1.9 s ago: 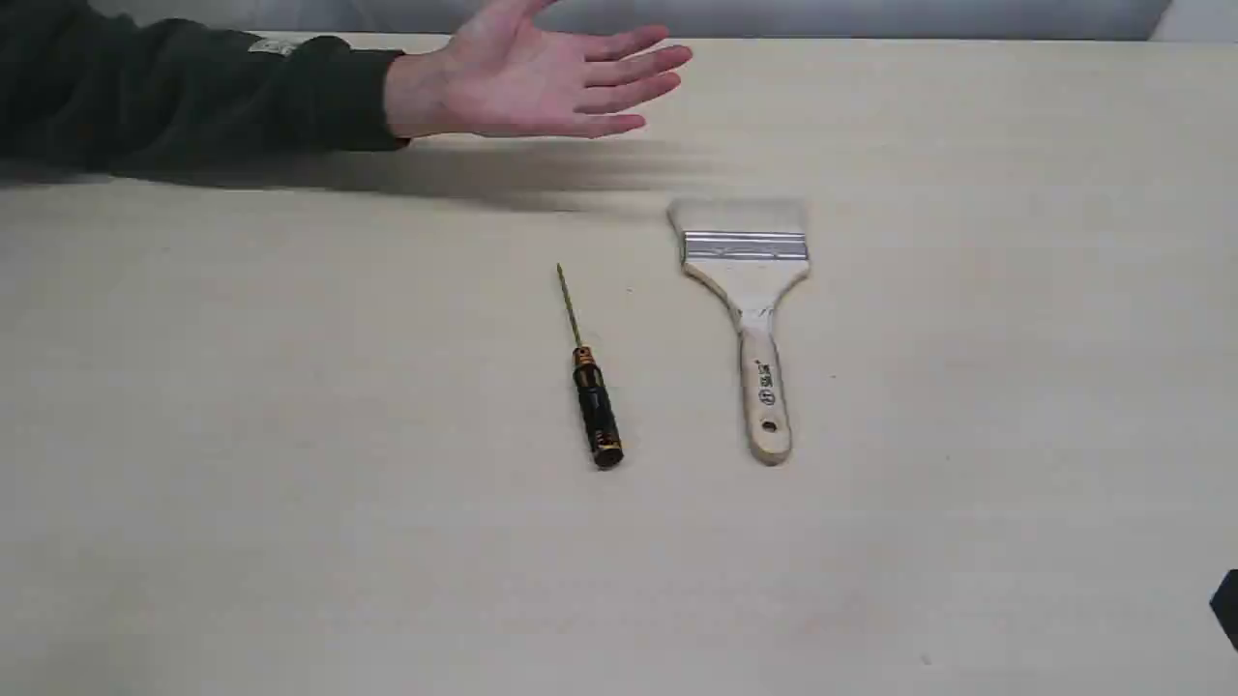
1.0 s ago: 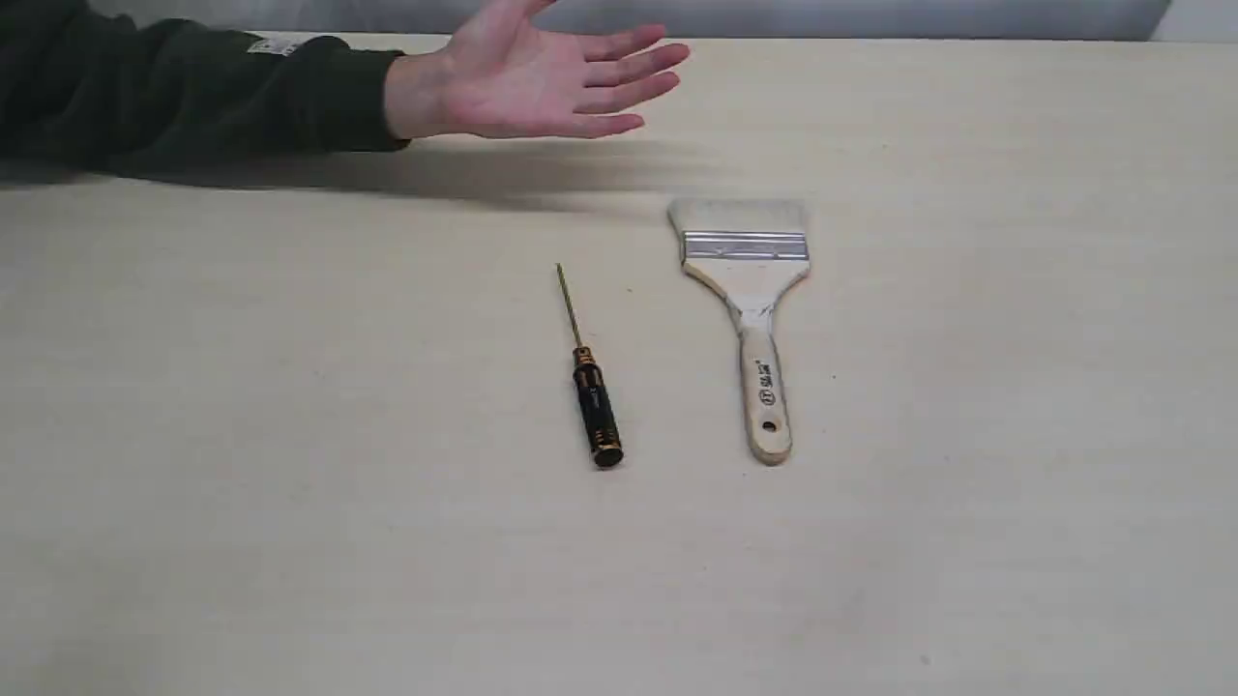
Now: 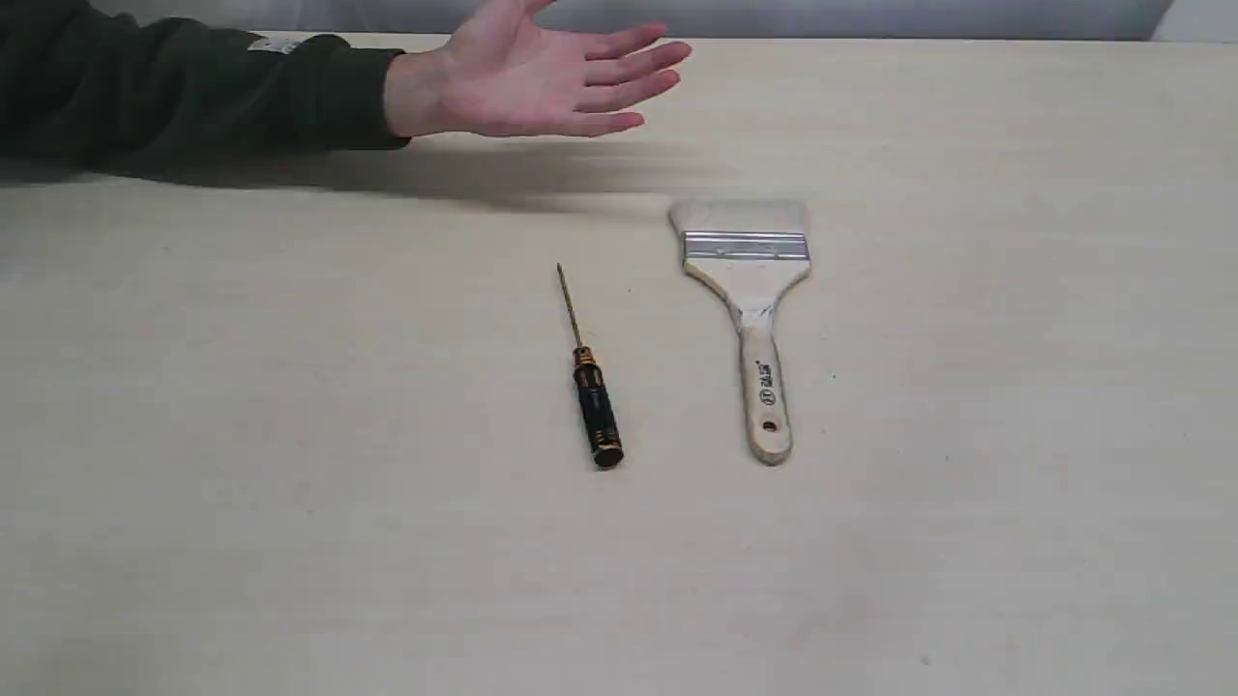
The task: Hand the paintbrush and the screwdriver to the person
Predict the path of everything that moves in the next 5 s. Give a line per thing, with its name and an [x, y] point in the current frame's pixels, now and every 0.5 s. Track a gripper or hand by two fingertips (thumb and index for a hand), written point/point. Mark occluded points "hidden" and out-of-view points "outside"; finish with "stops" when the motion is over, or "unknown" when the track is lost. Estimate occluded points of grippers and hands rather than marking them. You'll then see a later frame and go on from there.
robot's right gripper: outside outside [923, 8]/[931, 6] [840, 143]/[850, 139] [747, 232]/[818, 209] [722, 301]/[792, 287] [730, 333]/[799, 324] [707, 334]/[773, 328] [708, 340]/[773, 333] [711, 339]/[778, 332] [713, 352]/[785, 343]

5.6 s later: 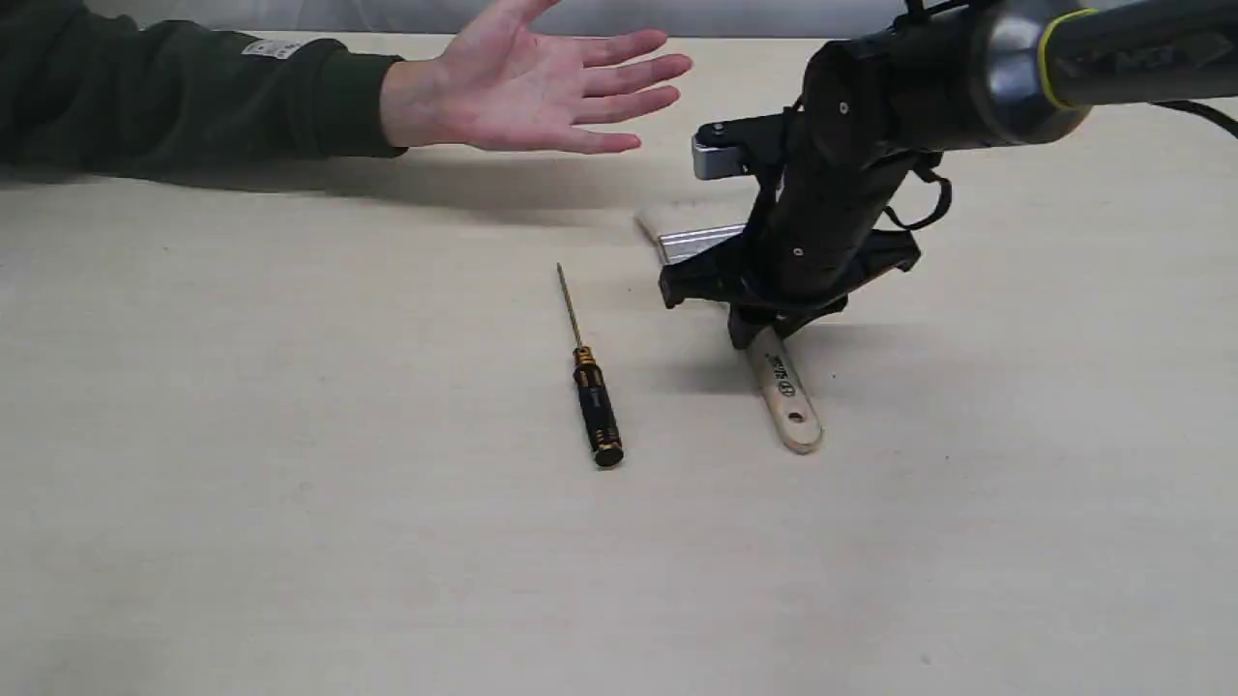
wide paintbrush with wooden handle: [739, 304] [774, 192] [809, 81] [709, 53] [610, 25] [595, 12] [602, 4] [513, 15] [393, 2] hidden hidden
person's hand: [559, 0]/[667, 37] [560, 0]/[667, 38] [561, 0]/[667, 39] [557, 0]/[669, 36] [552, 0]/[671, 33] [568, 5]/[654, 30] [588, 12]/[632, 27] [510, 10]/[561, 20] [397, 0]/[460, 0] outside outside
robot's right gripper: [741, 338]/[777, 331] [776, 269]/[814, 261] [790, 132]/[834, 126] [650, 42]/[692, 37] [582, 57]/[620, 52] [559, 41]/[610, 34] [563, 3]/outside [619, 61]/[695, 41] [632, 245]/[705, 225] [578, 371]/[644, 342] [576, 387]/[641, 359]

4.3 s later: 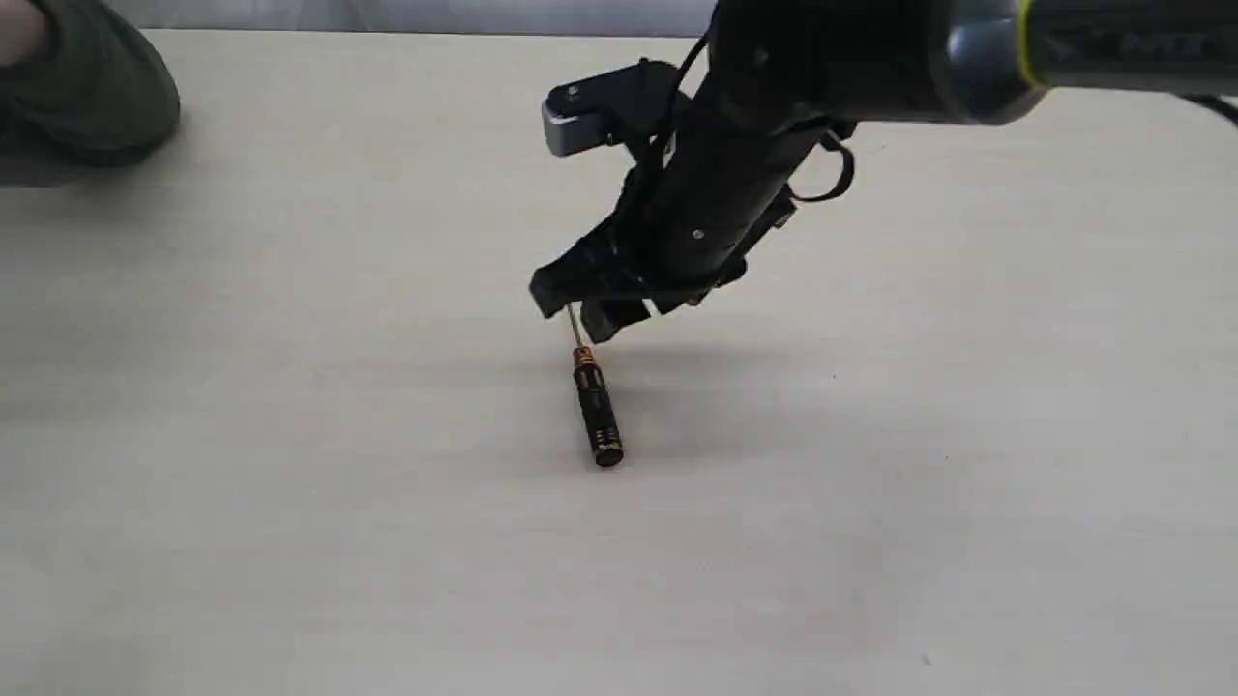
black and gold screwdriver: [590, 381] [590, 381] [585, 381] [590, 379] [584, 368] [538, 295] [489, 149] [516, 64] [543, 62] [552, 62] [534, 39]
person's hand: outside outside outside outside [533, 0]/[658, 26] [563, 1]/[659, 46] [567, 2]/[654, 58] [547, 7]/[653, 57] [534, 14]/[651, 56] [542, 20]/[644, 60] [538, 7]/[607, 53]
robot's right gripper: [588, 329]/[656, 302] [580, 380]/[646, 351] [573, 405]/[638, 378] [594, 419]/[639, 397] [604, 416]/[630, 402] [532, 365]/[559, 351] [489, 221]/[518, 209] [528, 101]/[560, 91] [550, 118]/[580, 110] [530, 33]/[610, 16] [599, 38]/[656, 21]

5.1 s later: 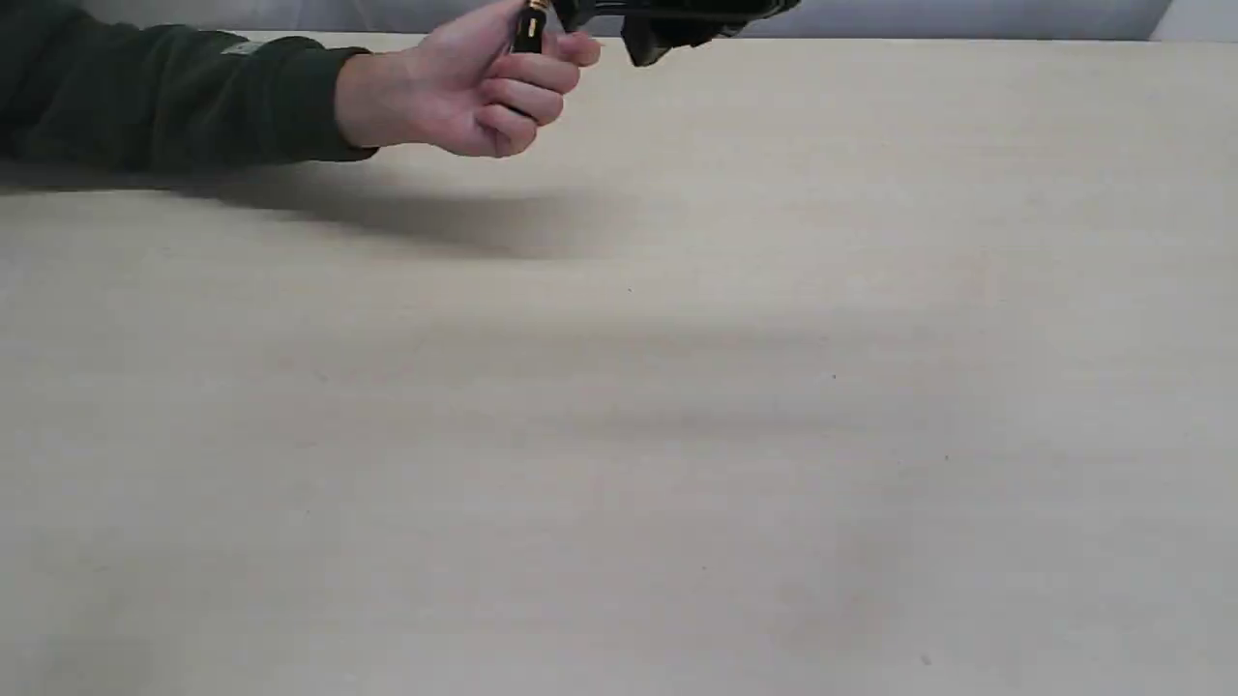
robot's right gripper: [620, 47]/[677, 29] [807, 101]/[822, 96] [1032, 232]/[1041, 229] outside outside [1183, 383]/[1191, 377] [1129, 434]/[1135, 428] [1129, 434]/[1136, 428] [1209, 407]/[1219, 404] outside outside

